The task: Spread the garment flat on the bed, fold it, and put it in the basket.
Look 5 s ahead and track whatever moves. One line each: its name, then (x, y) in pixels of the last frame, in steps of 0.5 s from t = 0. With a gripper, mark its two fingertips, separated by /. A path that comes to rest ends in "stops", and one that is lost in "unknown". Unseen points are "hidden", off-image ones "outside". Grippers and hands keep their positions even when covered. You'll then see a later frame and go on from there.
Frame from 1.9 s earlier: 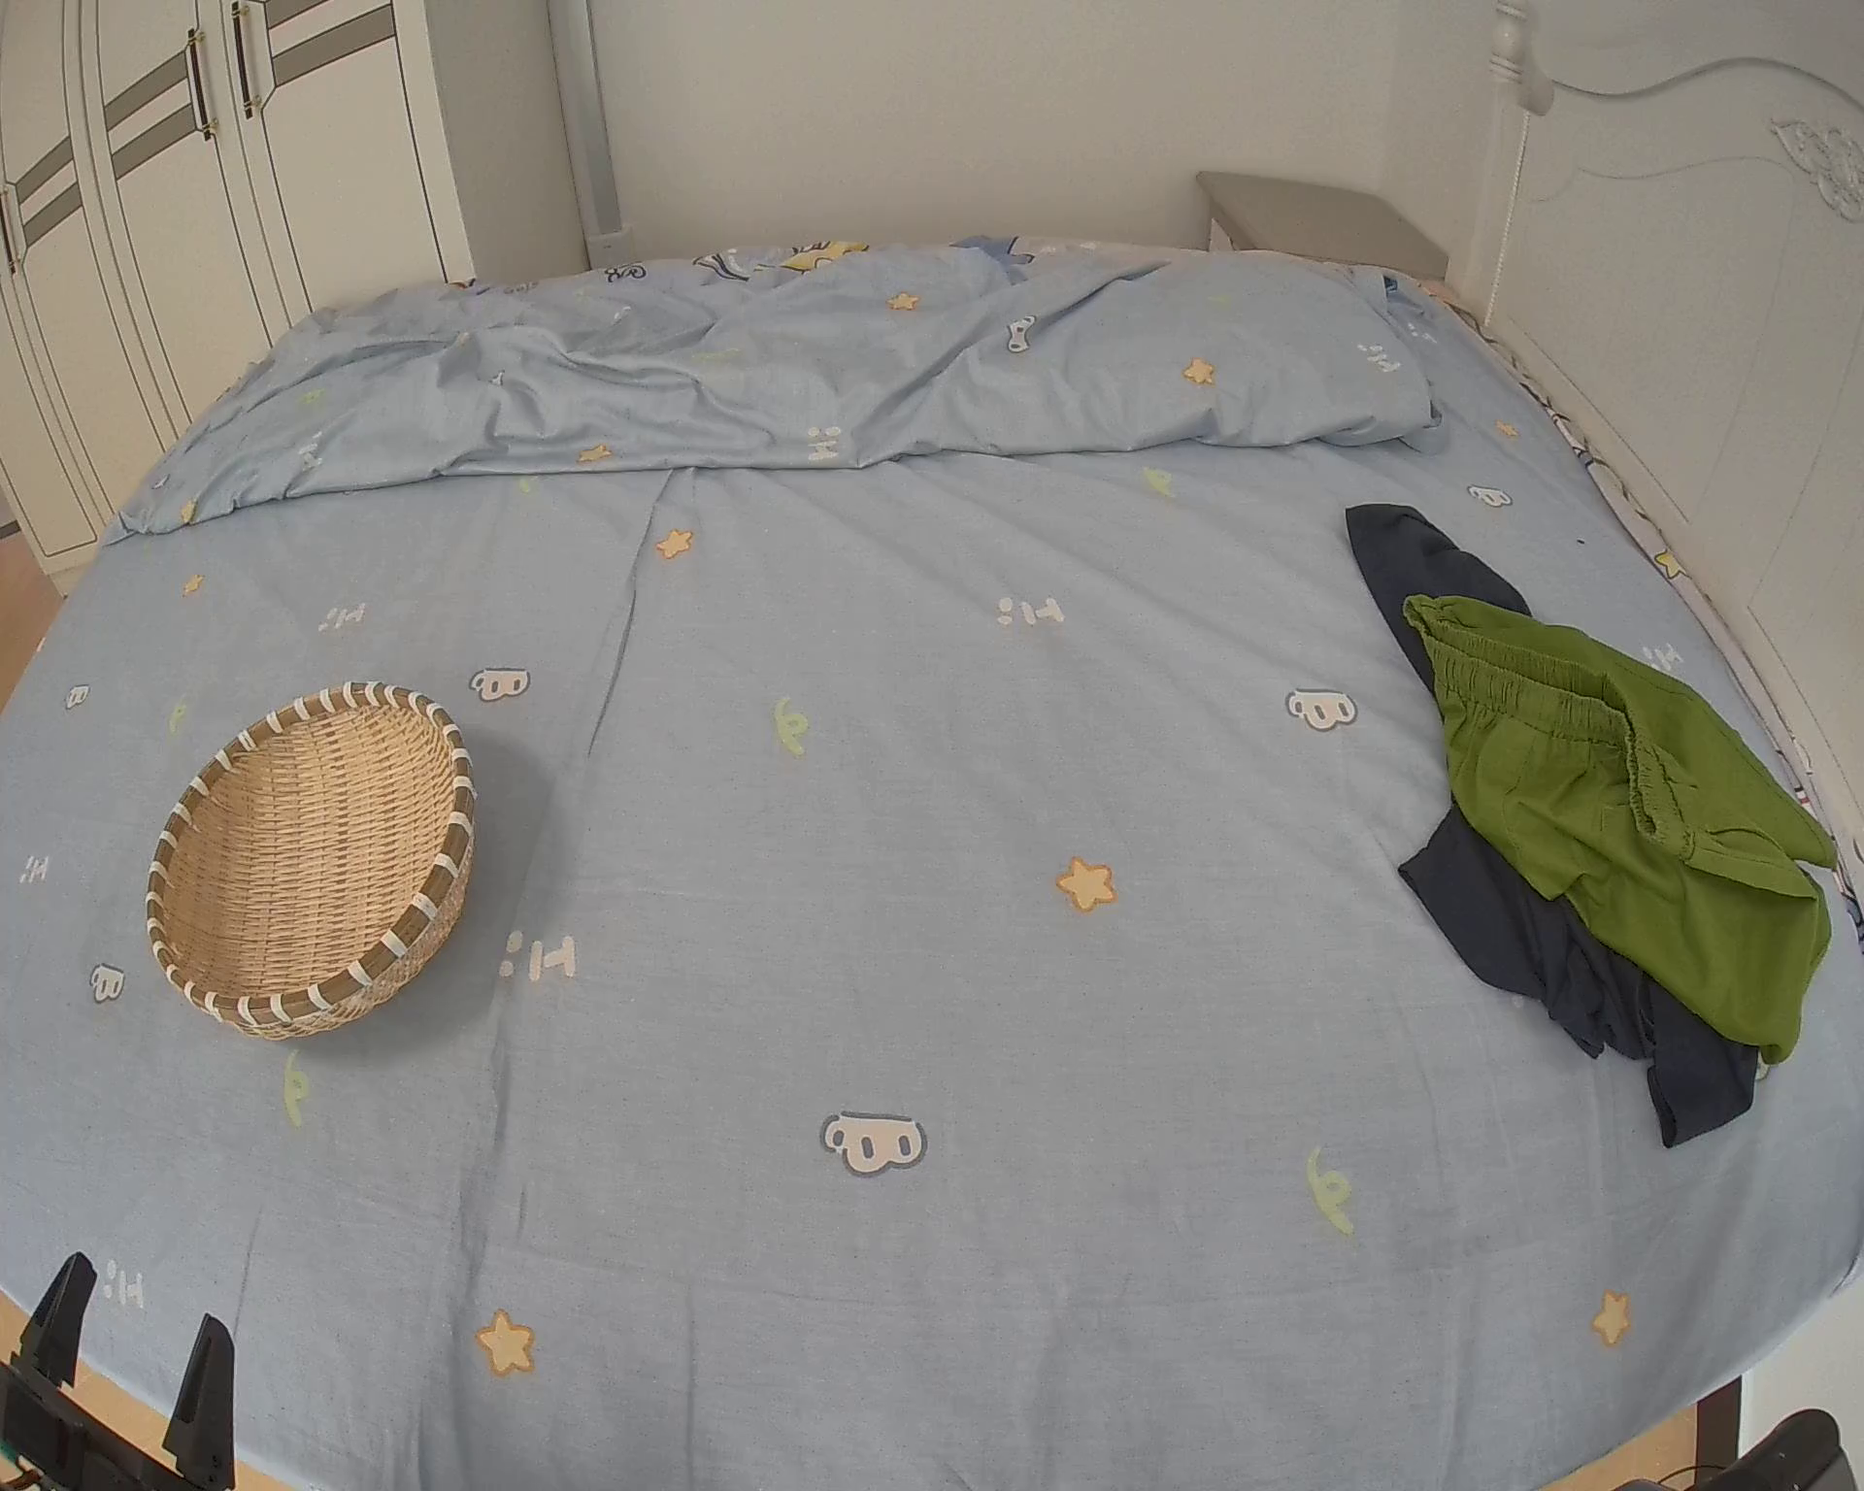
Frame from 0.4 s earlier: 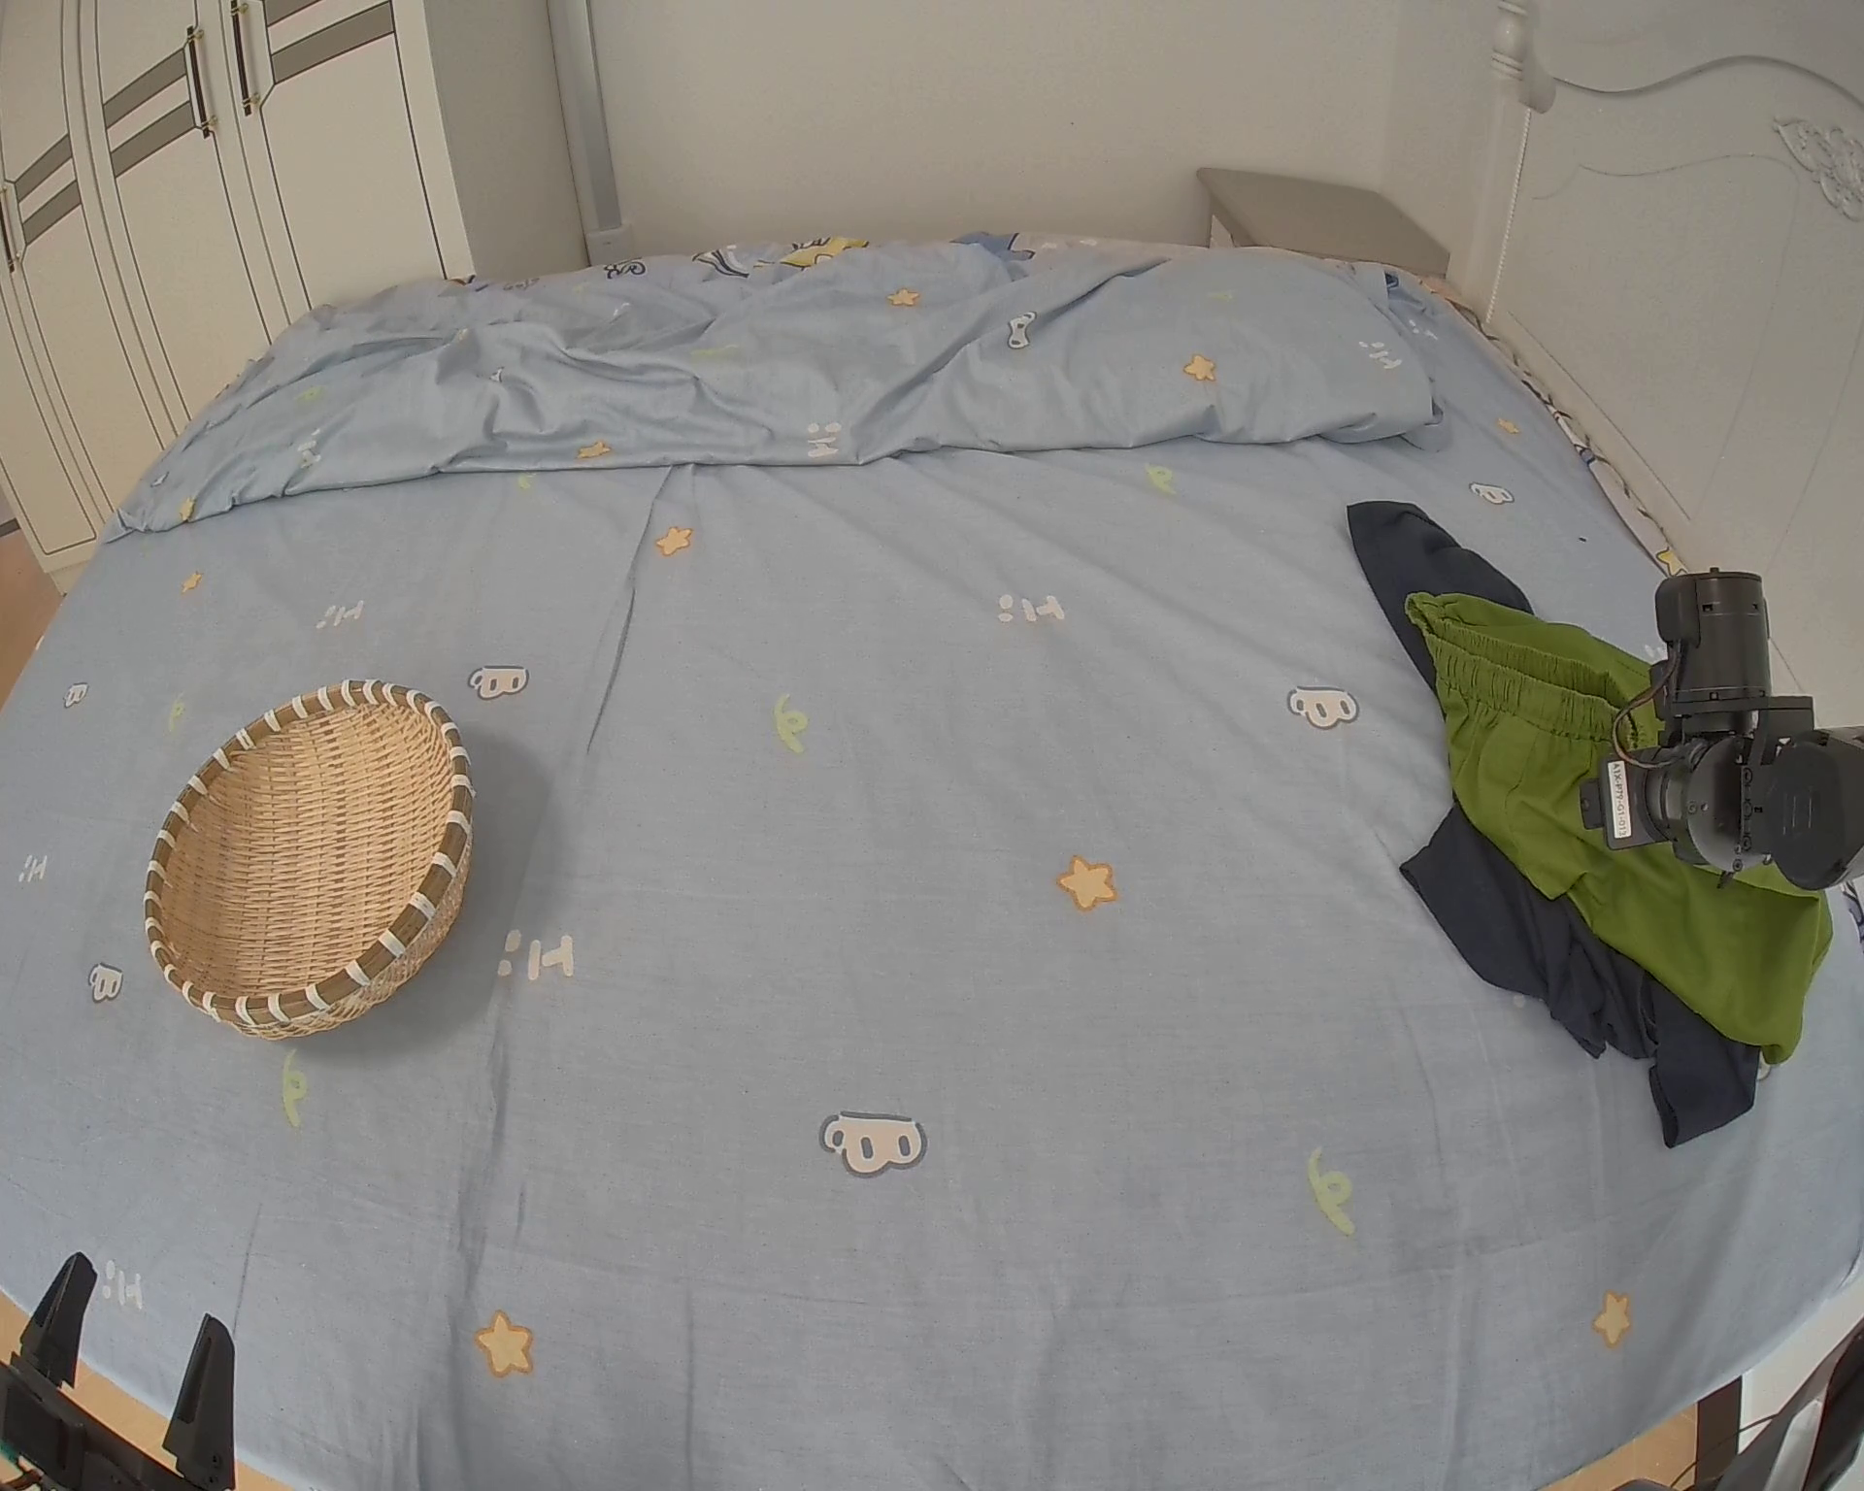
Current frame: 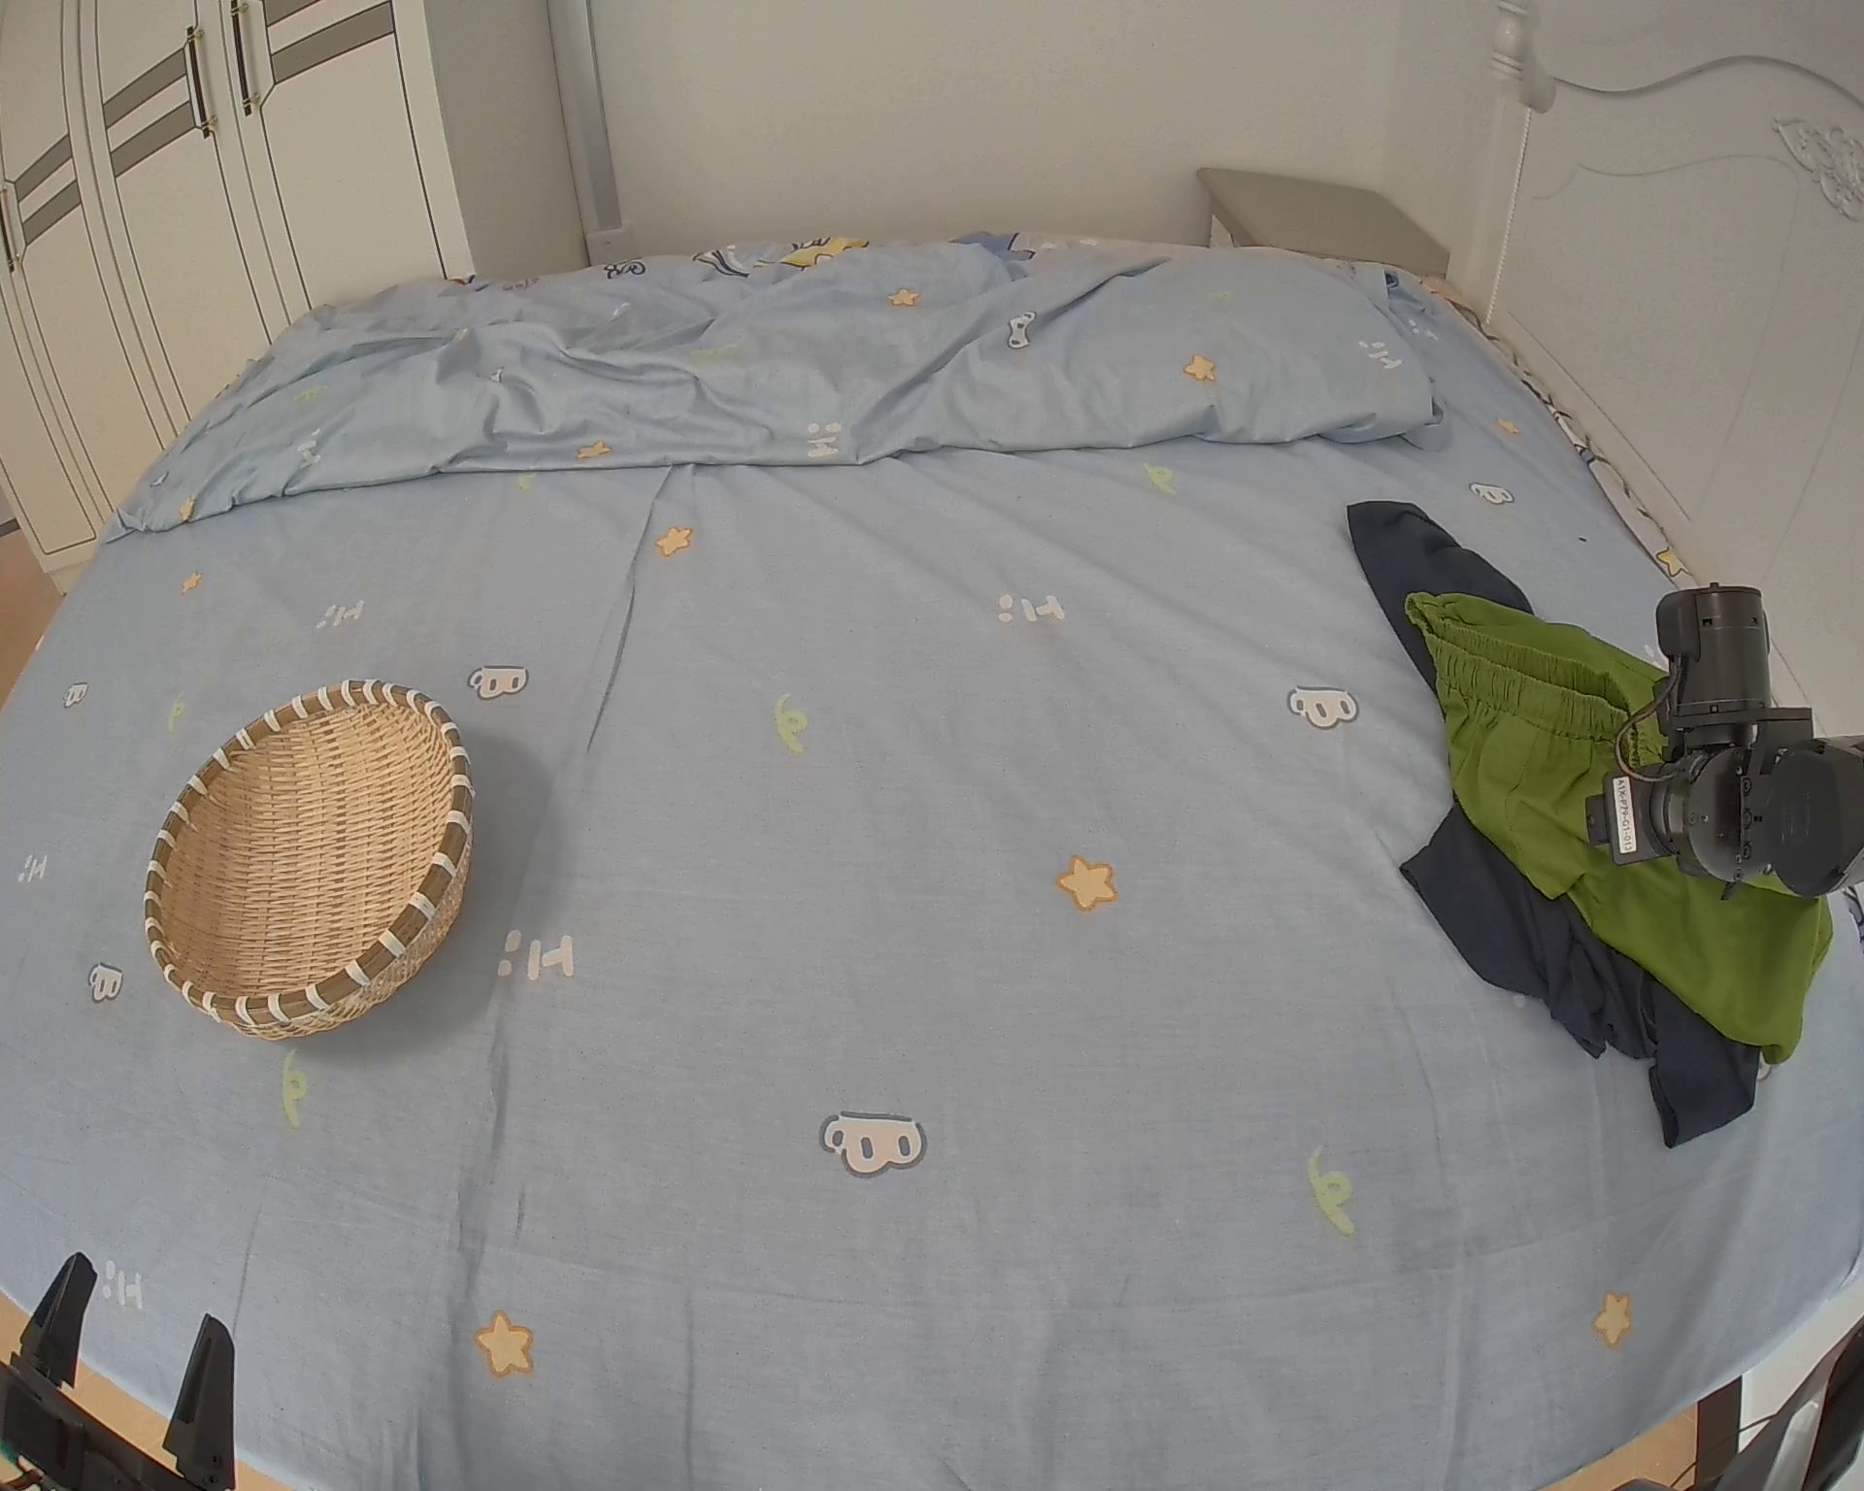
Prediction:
green drawstring shorts: (1631, 815) (1631, 815) (1634, 815) (1646, 824) (1573, 818) (1375, 882) (1238, 1048) (1226, 1051) (1215, 1054) stops
robot's left gripper: (79, 1248)/(206, 1314) (79, 1248)/(206, 1314) (79, 1248)/(206, 1314) (79, 1248)/(206, 1314) (79, 1248)/(206, 1314) (79, 1248)/(206, 1314) (79, 1248)/(206, 1314) (79, 1248)/(206, 1314) (81, 1248)/(209, 1317) (18, 1193)/(124, 1259) (235, 1159)/(293, 1209)
robot's right gripper: (1594, 813)/(1713, 782) (1634, 815)/(1690, 799) (1666, 796)/(1677, 793) (1668, 816)/(1680, 811) (1477, 771)/(1493, 770) (1078, 740)/(1103, 739) (842, 1152)/(866, 1145) (776, 1263)/(1009, 1179) (1159, 796)/(1359, 840) (1461, 747)/(1545, 833) (1554, 744)/(1595, 804)

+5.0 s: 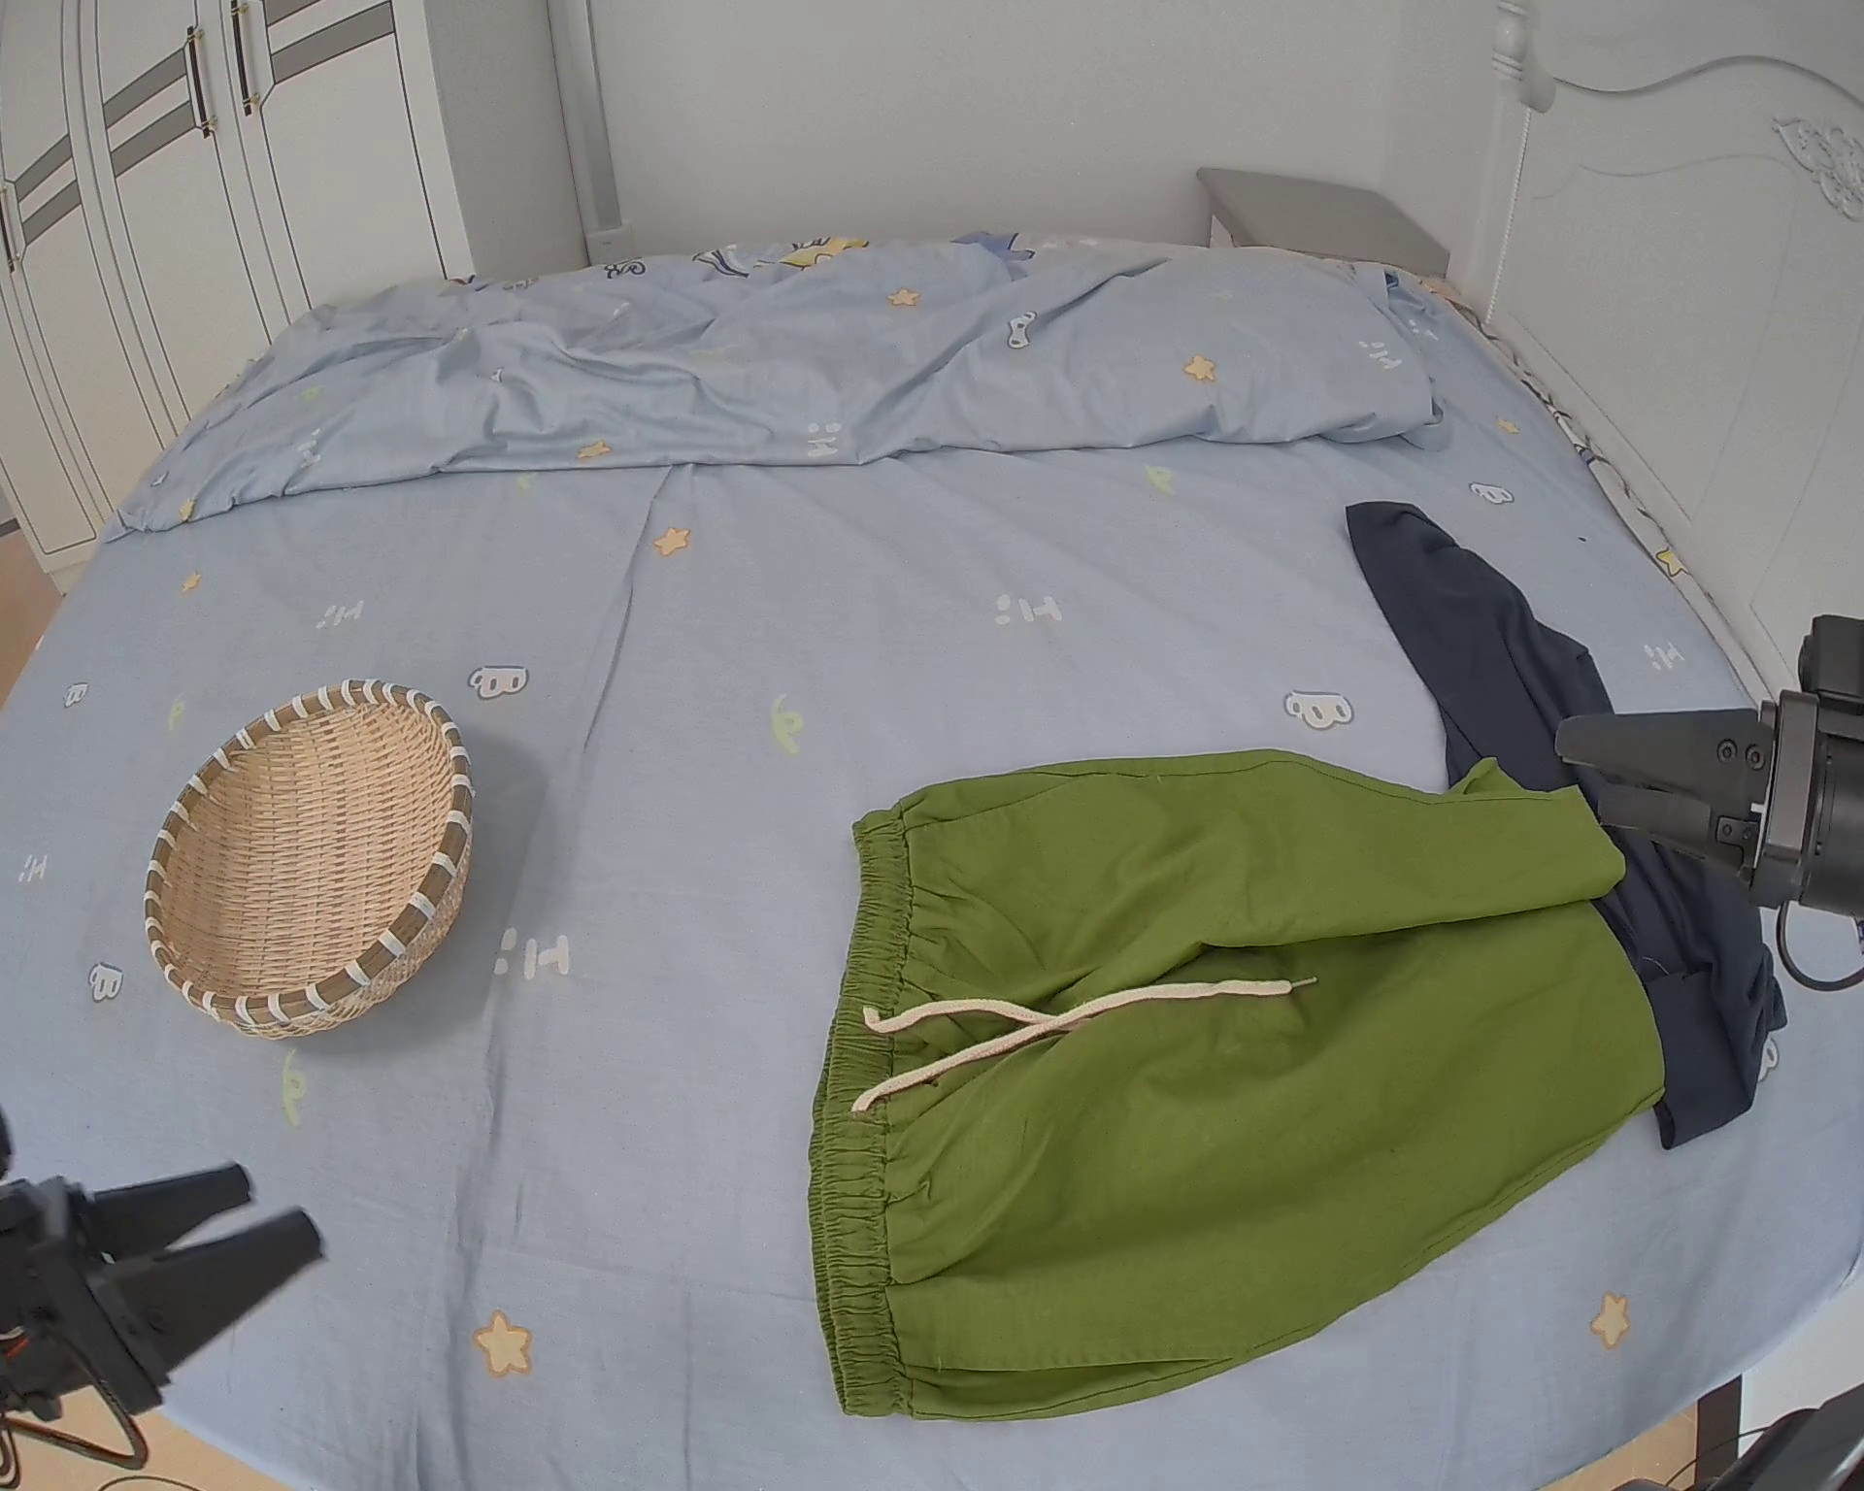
green drawstring shorts: (1203, 1057) (1203, 1057) (1203, 1057) (1203, 1057) (1191, 1060) (1163, 1069) (1080, 1101) (997, 1132) (964, 1144) stops
robot's left gripper: (235, 1159)/(293, 1209) (651, 1333)/(769, 1359) (779, 1369)/(912, 1358) (828, 1347)/(957, 1317) (880, 1329)/(903, 1322) (729, 1286)/(740, 1280) (522, 1288)/(528, 1283) (458, 1289)/(464, 1285) (459, 1299)/(465, 1295) stops
robot's right gripper: (1554, 744)/(1595, 804) (1538, 832)/(1577, 852) (1531, 862)/(1572, 868) (1528, 870)/(1569, 872) (1521, 880)/(1562, 880) (1516, 897)/(1554, 893) (1486, 1116)/(1539, 1099) (1447, 1302)/(1521, 1267) (1395, 1329)/(1461, 1298) (1362, 1331)/(1428, 1300) (1362, 1339)/(1397, 1320)

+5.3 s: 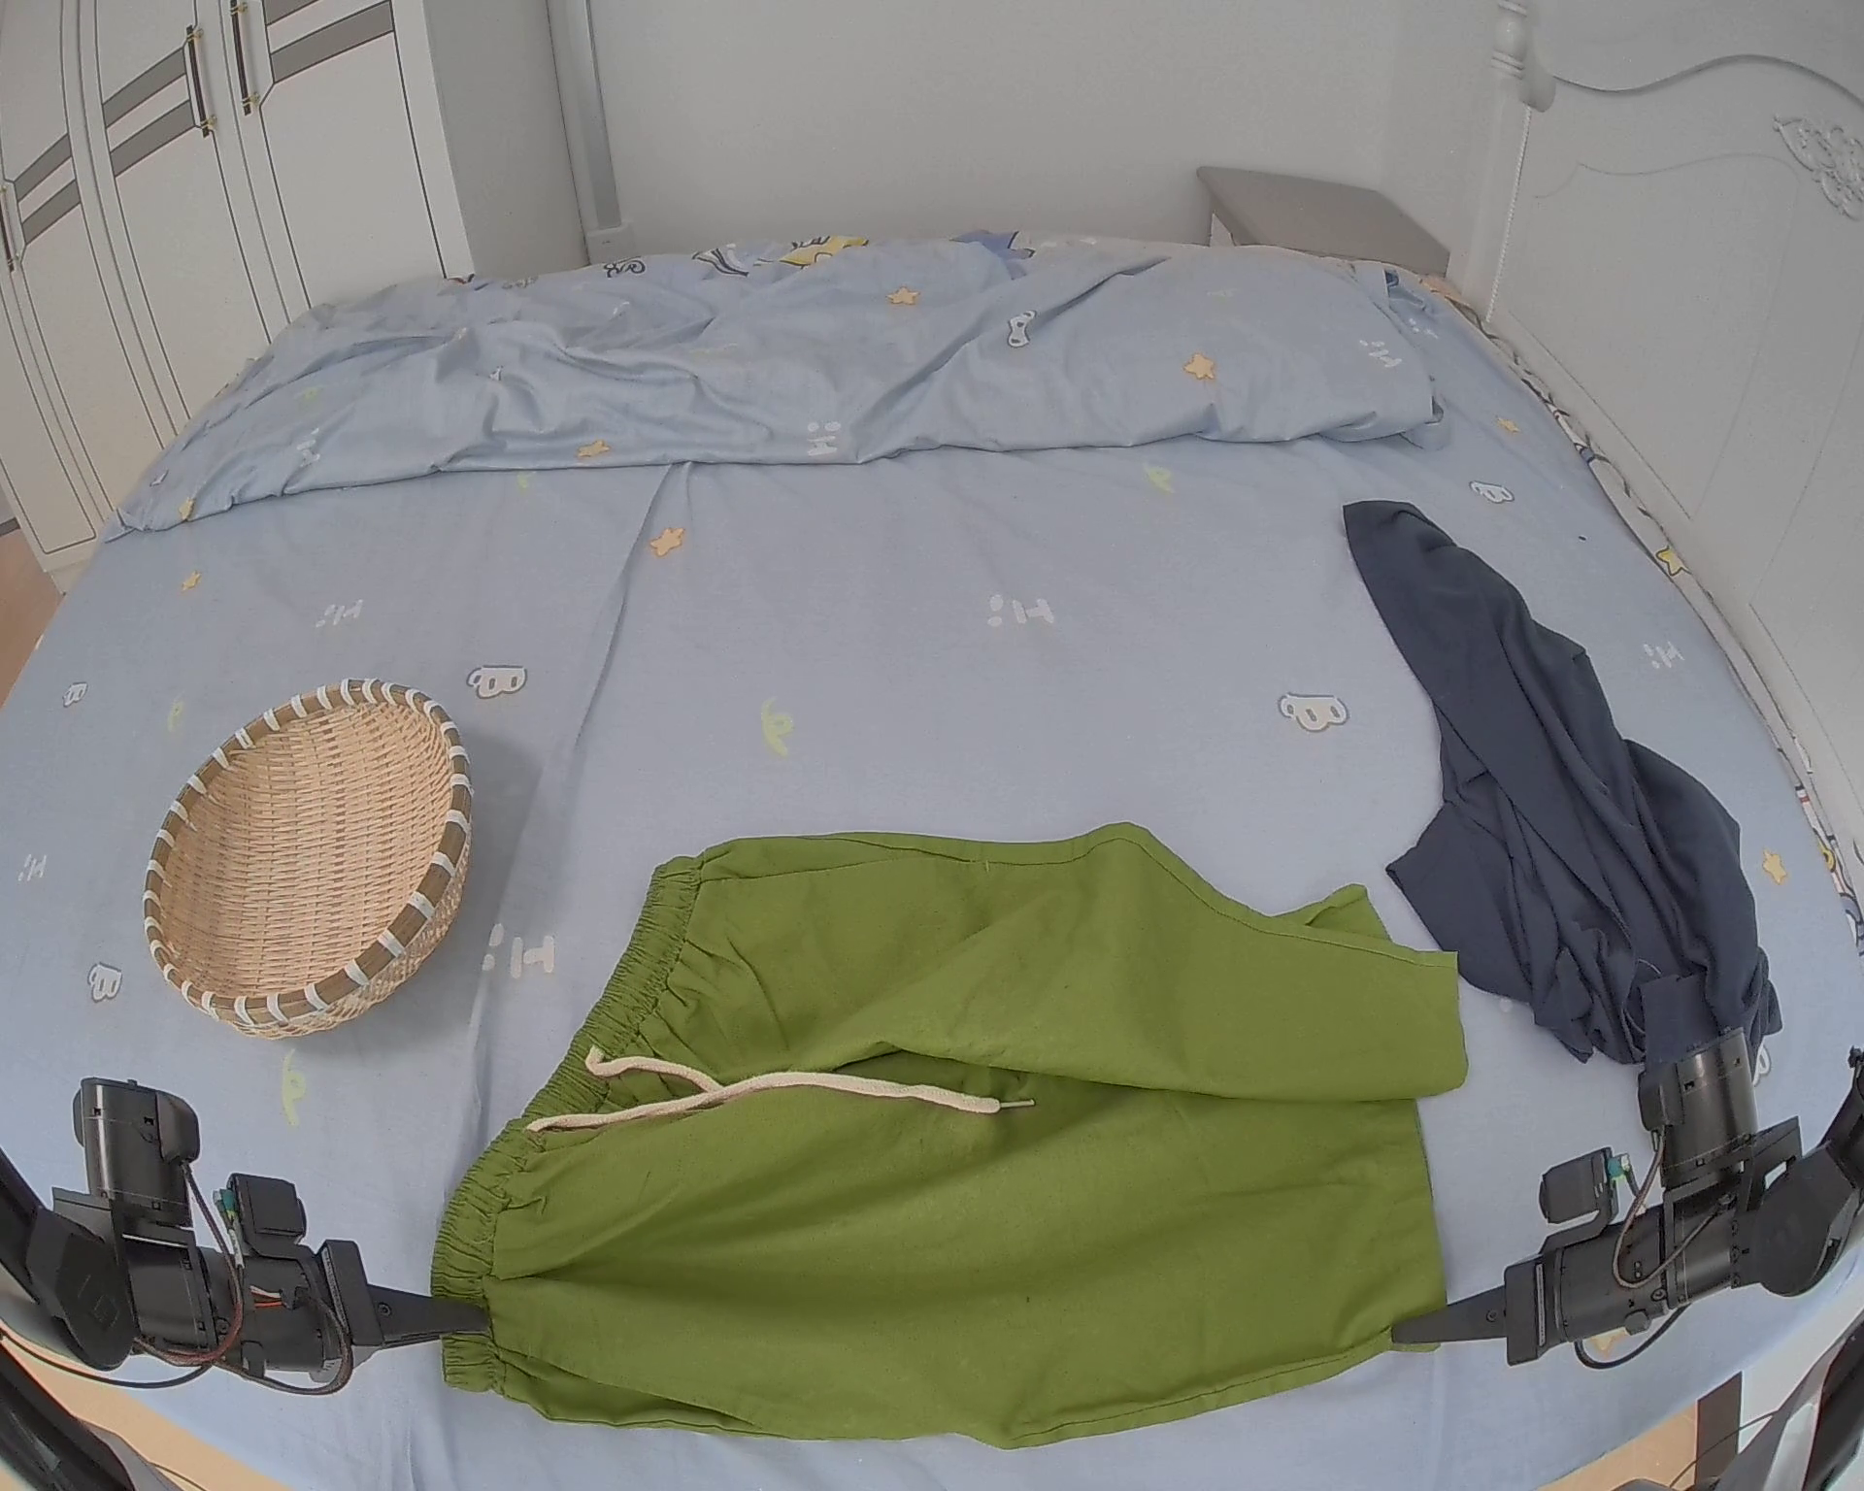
green drawstring shorts: (967, 1147) (966, 1167) (965, 1186) (963, 1196) stops
robot's left gripper: (465, 1310)/(471, 1305) (462, 1350)/(471, 1348) (460, 1383)/(469, 1381) (448, 1387)/(457, 1386) (422, 1400)/(496, 1394) (350, 1260)/(429, 1234) (400, 954)/(480, 902) (544, 913)/(647, 861) (599, 929)/(701, 876) (637, 918)/(724, 866) (648, 901)/(655, 898)
robot's right gripper: (1386, 1335)/(1391, 1332) (1426, 1400)/(1431, 1397) (1446, 1373)/(1452, 1370) (1454, 1386)/(1459, 1383) (1418, 1420)/(1483, 1387) (1437, 1357)/(1509, 1314) (1483, 988)/(1552, 960) (1416, 889)/(1501, 871) (1408, 896)/(1494, 878) stops

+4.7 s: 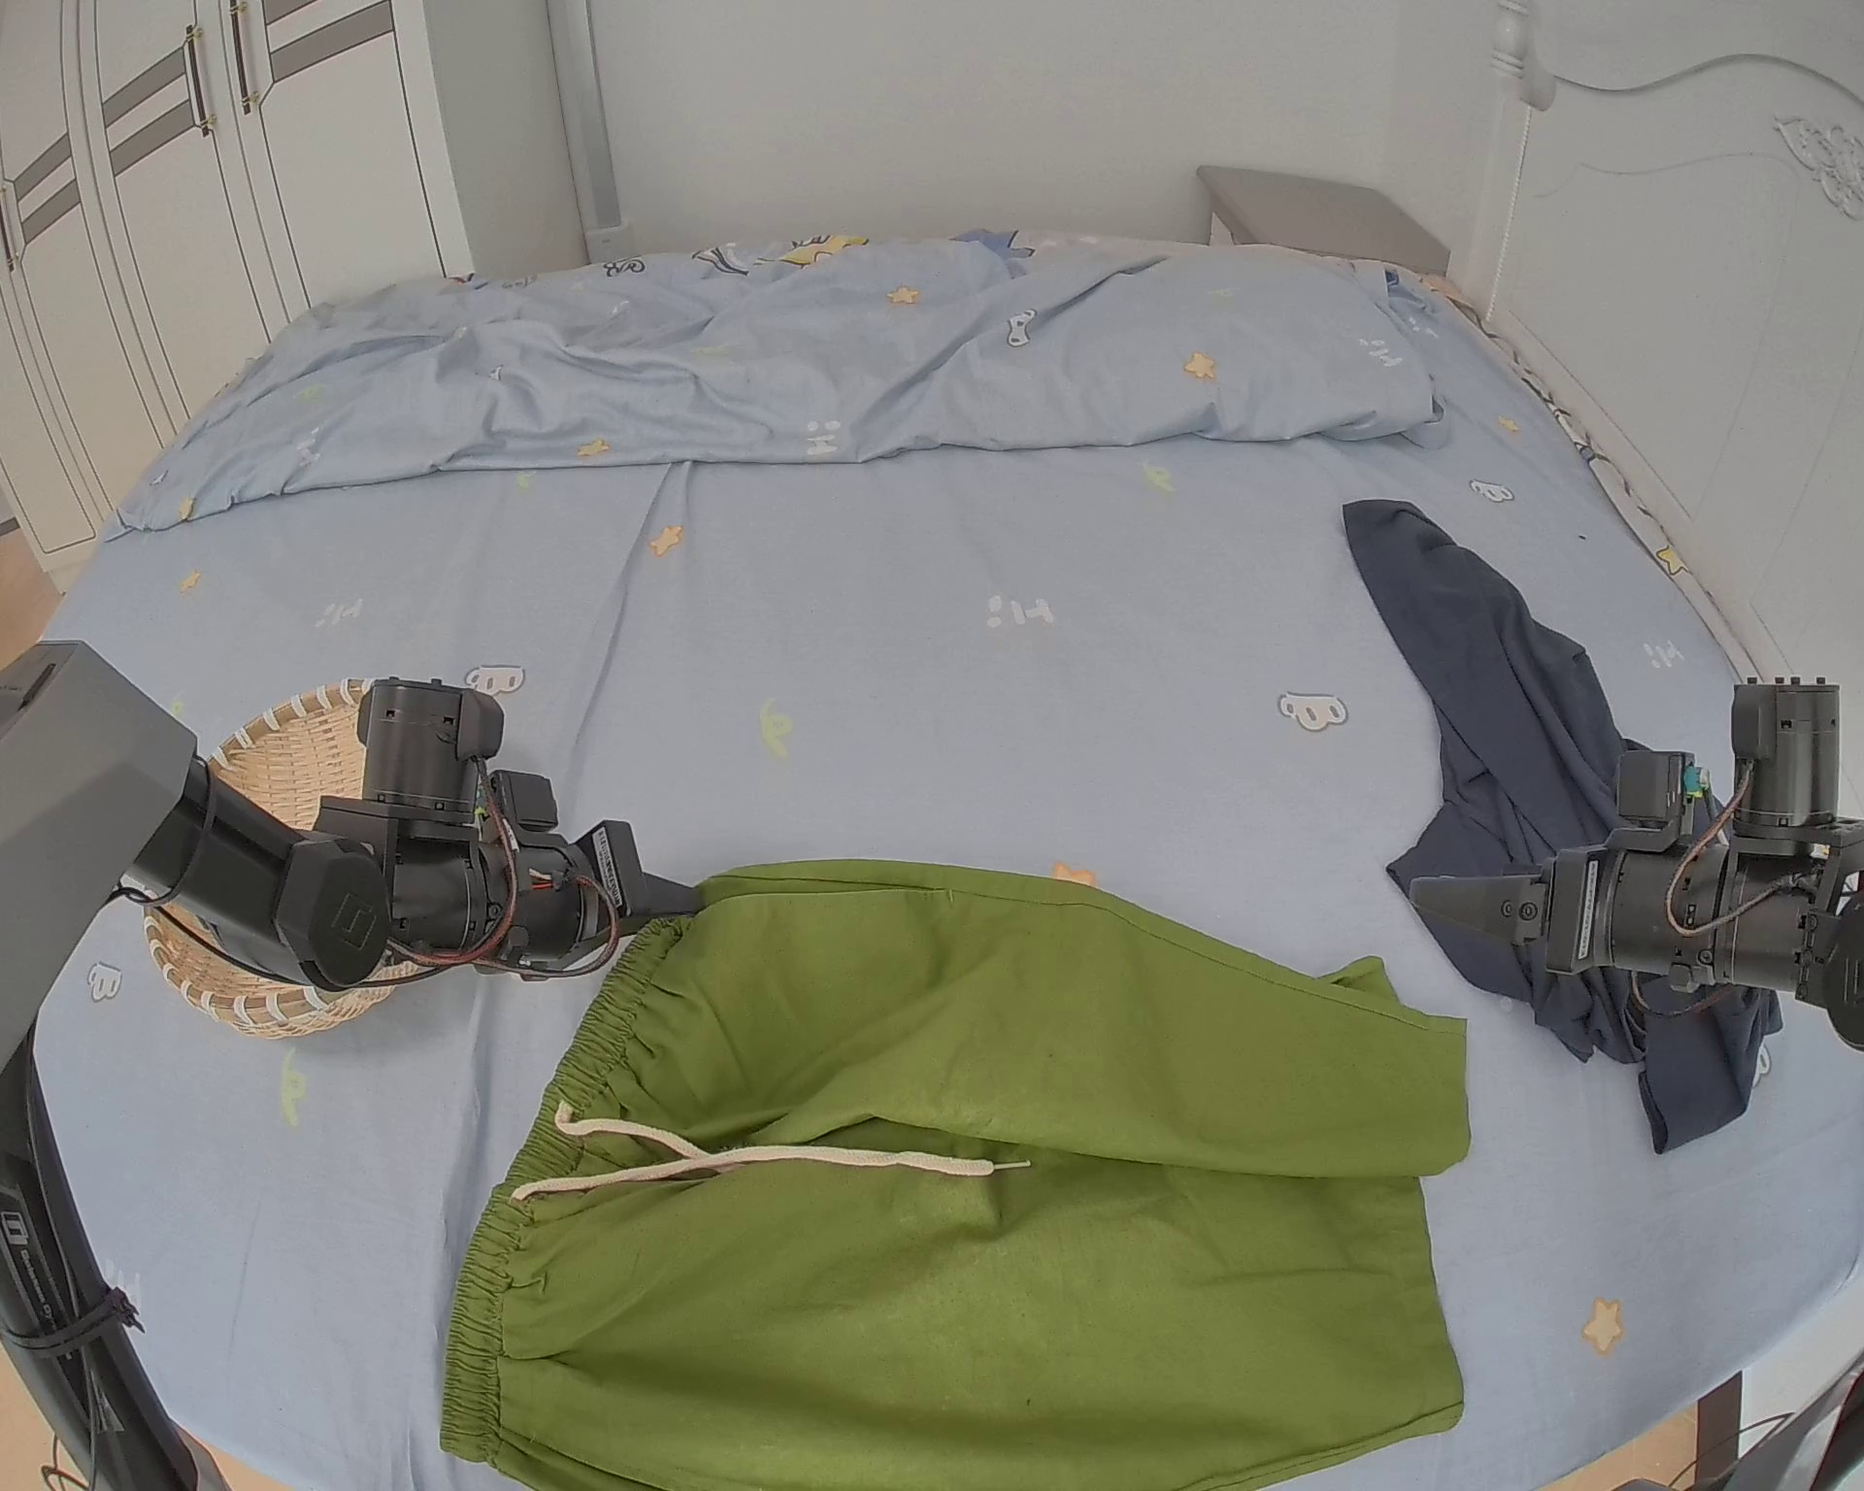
green drawstring shorts: (961, 1197) (952, 1200) (952, 1200) (950, 1197) (950, 1197) (950, 1192) (957, 1161) (963, 1100) (958, 1073) (951, 1065) (945, 1087)
robot's left gripper: (669, 904)/(689, 892) (637, 904)/(644, 900) (646, 909)/(653, 905) (638, 896)/(645, 892) (638, 894)/(645, 890) (633, 892)/(640, 888) (597, 850)/(604, 846) (552, 772)/(559, 768) (518, 749)/(525, 745) (507, 736)/(514, 731) (492, 761)/(553, 720)
robot's right gripper: (1407, 895)/(1493, 878) (1430, 939)/(1515, 928) (1405, 1007)/(1483, 1004) (1358, 1005)/(1436, 1001) (1360, 1024)/(1408, 1022) (1400, 1005)/(1405, 1005) (1412, 918)/(1417, 919) (1386, 739)/(1391, 741) (1330, 650)/(1335, 651) (1295, 631)/(1300, 632) (1273, 653)/(1323, 669)

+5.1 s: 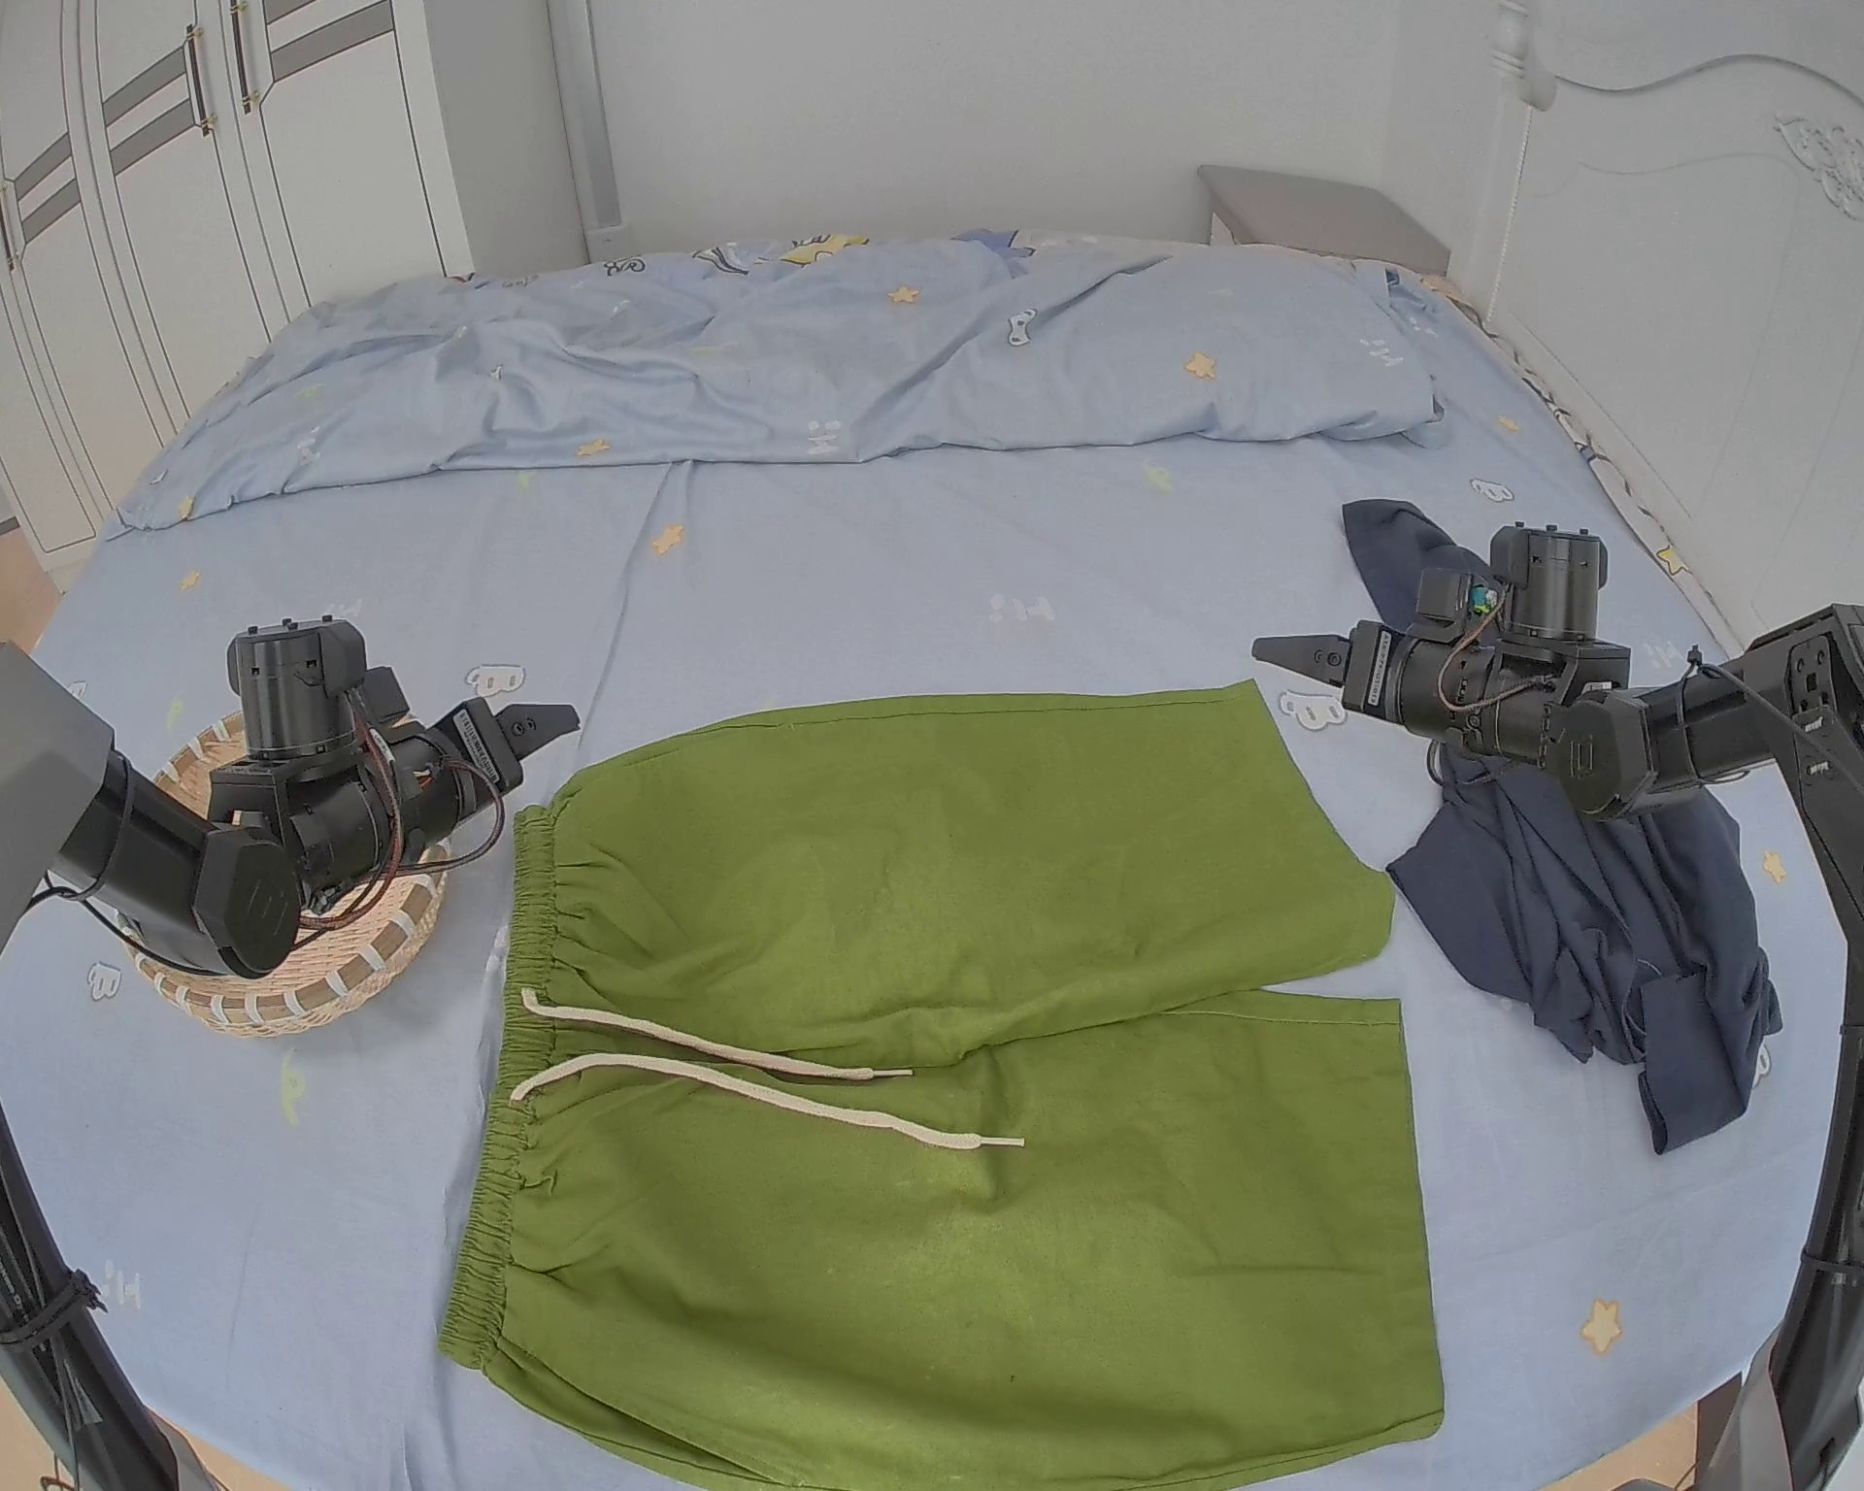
robot's left gripper: (478, 771)/(566, 711) (497, 735)/(599, 666) (469, 1004)/(560, 921) (430, 1311)/(500, 1249) (424, 1333)/(508, 1288) (452, 1343)/(526, 1296) (452, 1334)/(524, 1290) (493, 1319)/(504, 1314) (491, 1329)/(499, 1324) (478, 1314)/(485, 1310) (473, 1305)/(481, 1301)
robot's right gripper: (1256, 652)/(1331, 675) (1291, 680)/(1374, 708) (1414, 890)/(1492, 905) (1474, 1045)/(1542, 1024) (1477, 1060)/(1543, 1034) (1471, 1073)/(1537, 1044) (1468, 1077)/(1535, 1047) (1467, 1081)/(1534, 1050) (1447, 1230)/(1520, 1192) (1391, 1443)/(1468, 1384) (1353, 1476)/(1432, 1415)

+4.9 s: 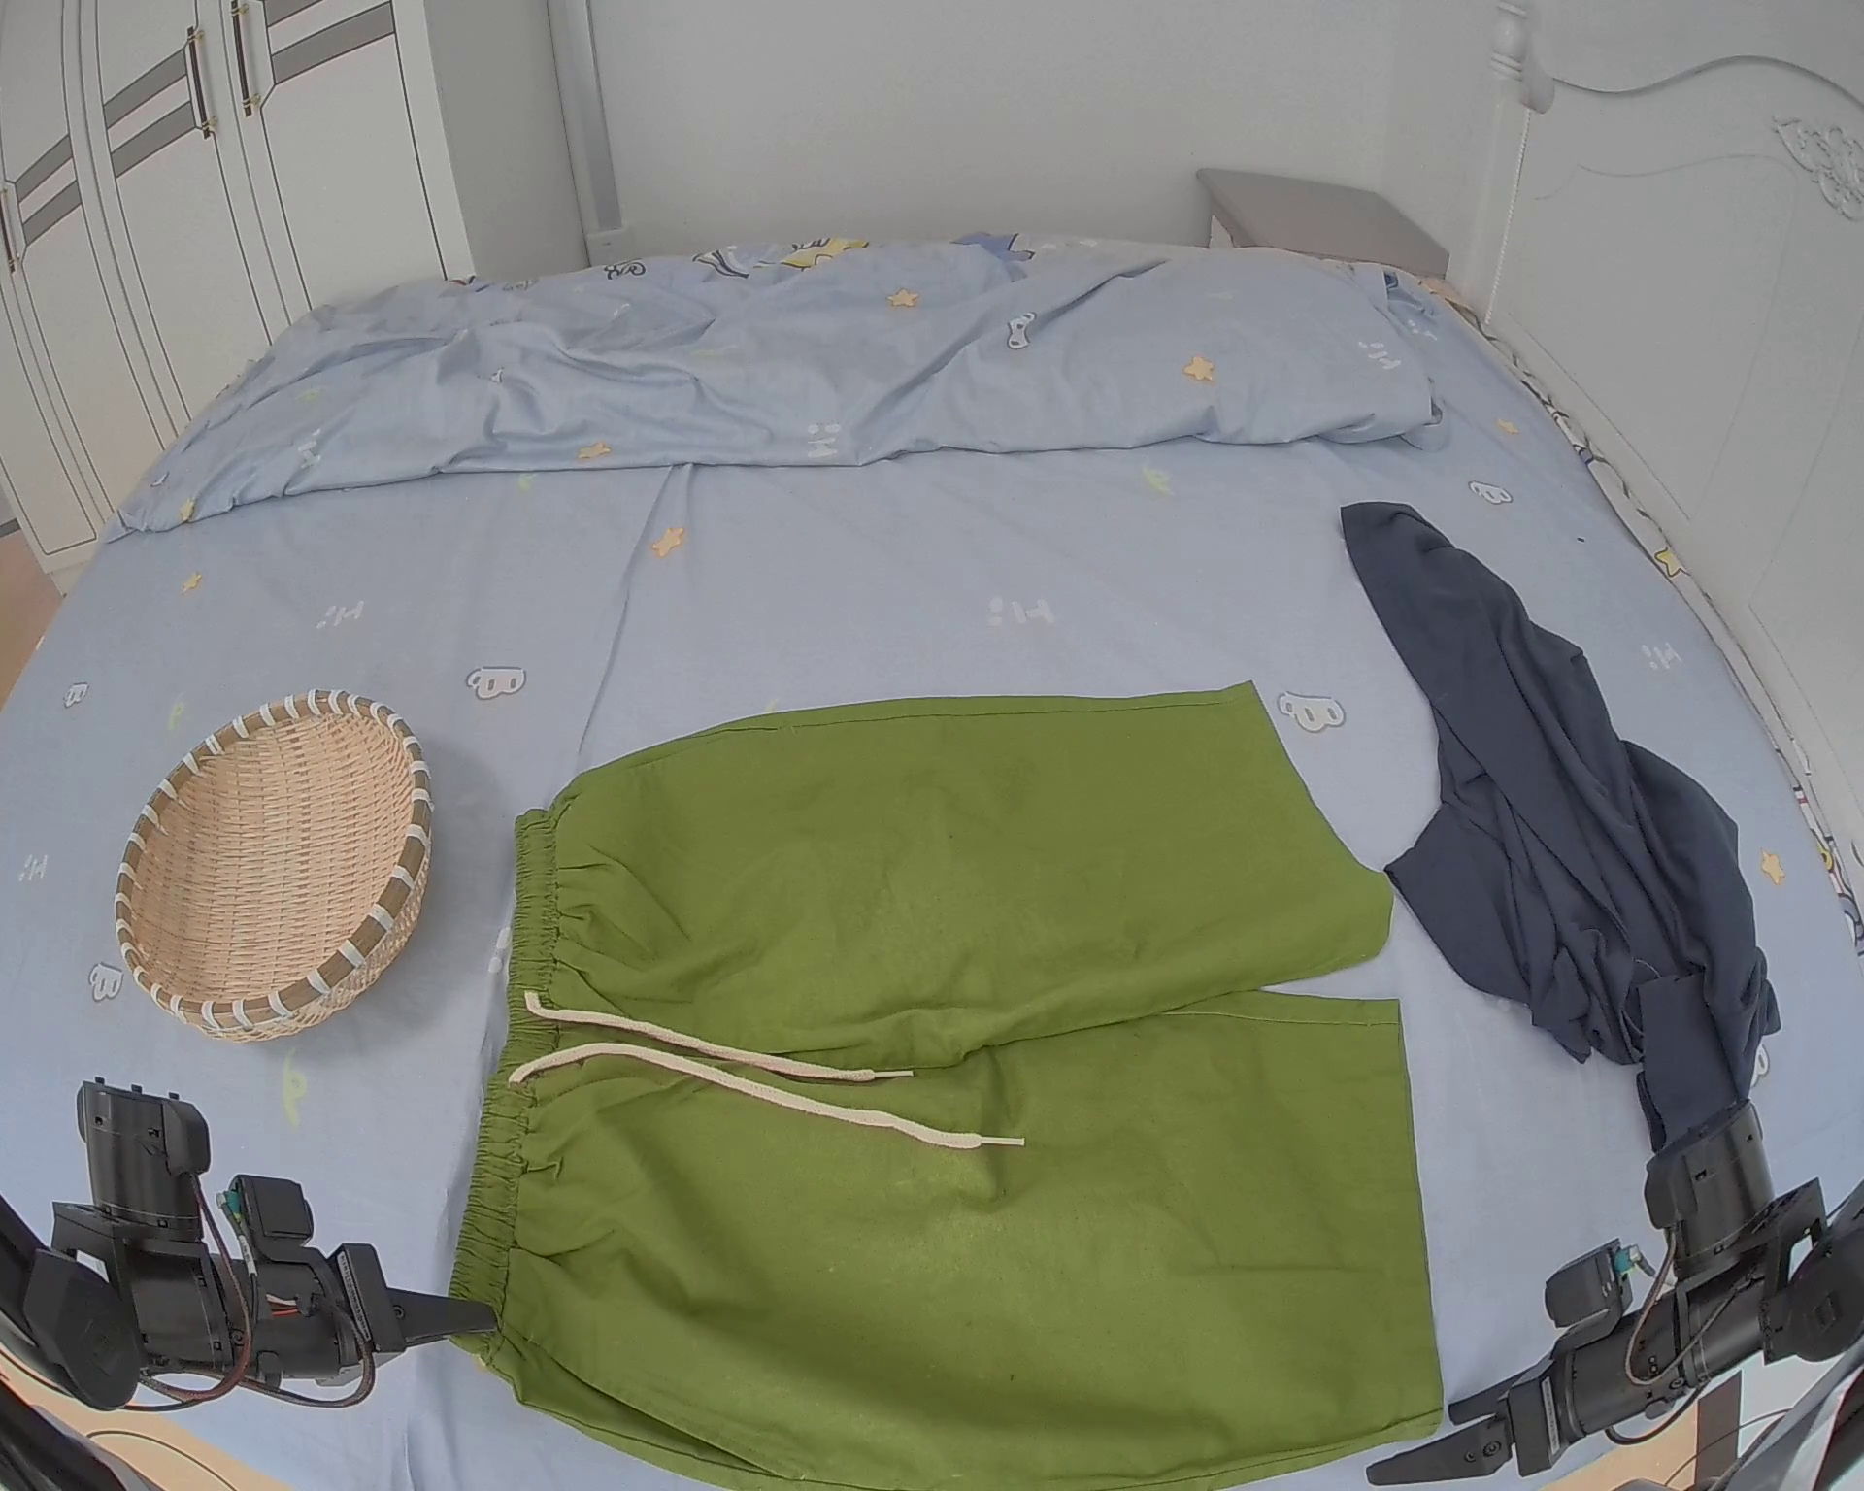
green drawstring shorts: (944, 1092) (944, 1092) (944, 1092) (947, 1086) (947, 1005) (947, 911) (954, 882) (958, 852) (956, 828) stops
robot's left gripper: (473, 1306)/(481, 1302) (473, 1304)/(480, 1300) (472, 1304)/(480, 1300) (470, 1300)/(478, 1296) (442, 1177)/(450, 1170) (442, 903)/(450, 893) (481, 818)/(489, 808) (488, 775)/(496, 765) (479, 765)/(487, 755) (482, 791)/(490, 781) (480, 802)/(488, 792)
robot's right gripper: (1364, 1473)/(1442, 1413) (1328, 1477)/(1407, 1415) (1374, 1452)/(1381, 1447) (1404, 1402)/(1411, 1397) (1449, 1174)/(1455, 1171) (1444, 829)/(1450, 829) (1384, 649)/(1391, 651) (1354, 603)/(1361, 606) (1327, 578)/(1334, 580) (1316, 545)/(1323, 548) (1307, 555)/(1314, 557)

